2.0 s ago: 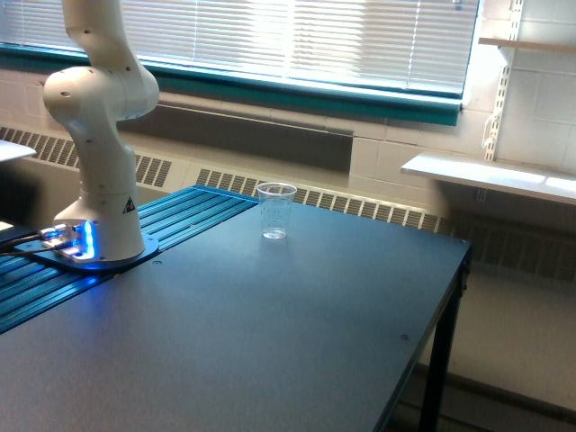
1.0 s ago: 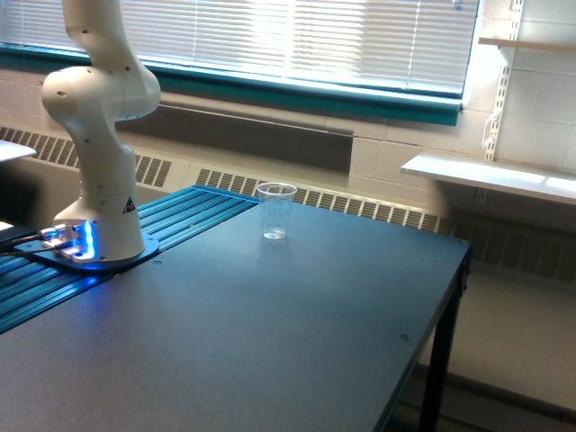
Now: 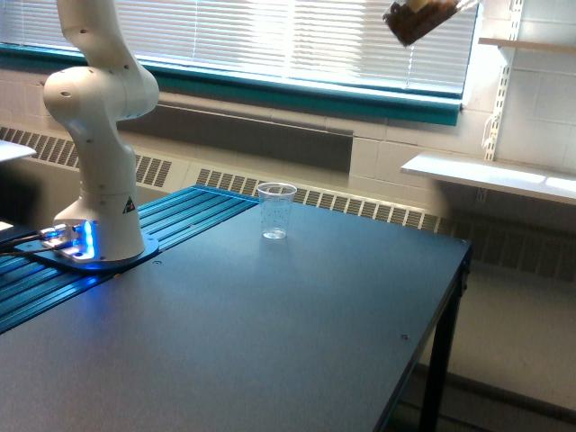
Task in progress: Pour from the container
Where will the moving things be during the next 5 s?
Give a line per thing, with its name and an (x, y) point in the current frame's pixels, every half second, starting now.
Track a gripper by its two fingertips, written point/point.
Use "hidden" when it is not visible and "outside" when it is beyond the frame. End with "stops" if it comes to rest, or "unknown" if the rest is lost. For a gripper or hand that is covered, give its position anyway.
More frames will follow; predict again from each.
clear plastic cup: (427, 7) (419, 31) (406, 54) (394, 68) (384, 75) (375, 78) (366, 83) (348, 85) (331, 87) (316, 90) (306, 94)
brown beans: (415, 22) (406, 48) (396, 72) (385, 84) (373, 90) (362, 93) (354, 97) (337, 98) (320, 99) (305, 101) (295, 104)
gripper: (425, 13)/(426, 14) (413, 43)/(414, 43) (403, 68)/(403, 68) (391, 82)/(392, 82) (378, 89)/(378, 88) (369, 89)/(369, 89) (363, 95)/(363, 95) (356, 97)/(355, 97) (332, 96)/(332, 96) (313, 99)/(313, 99) (303, 104)/(304, 104)

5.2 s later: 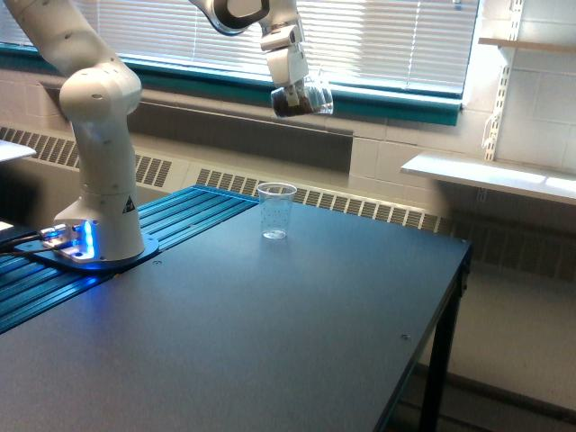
clear plastic cup: (302, 96) (296, 98) (293, 102) (292, 104) (289, 106) (285, 108) (281, 109) (277, 110) (273, 114) (271, 116) (270, 119)
brown beans: (292, 105) (285, 107) (284, 110) (283, 111) (283, 112) (284, 115) (282, 117) (279, 118) (276, 123) (274, 130) (273, 138)
gripper: (300, 105)/(301, 104) (293, 107)/(294, 106) (289, 112)/(290, 111) (287, 112)/(289, 111) (283, 112)/(285, 111) (278, 115)/(280, 114) (275, 114)/(277, 113) (272, 114)/(274, 113) (267, 117)/(270, 116) (264, 121)/(267, 120) (263, 122)/(266, 121)

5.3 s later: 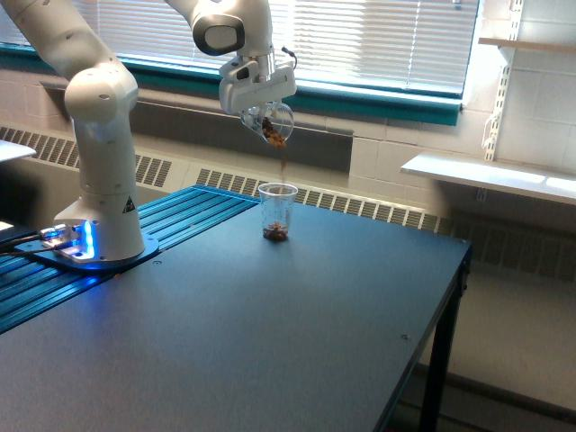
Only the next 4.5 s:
clear plastic cup: (269, 121) (268, 122) (267, 124) (266, 127) (266, 129) (266, 132) (267, 133) (268, 134) (269, 136) (271, 139)
brown beans: (273, 142) (273, 178) (274, 200) (276, 216) (276, 223) stops
gripper: (263, 122)/(265, 121) (262, 123)/(264, 122) (260, 125)/(263, 124) (260, 127)/(263, 126) (260, 129)/(263, 128) (260, 131)/(262, 130) (260, 132)/(263, 131) (261, 133)/(264, 132) stops

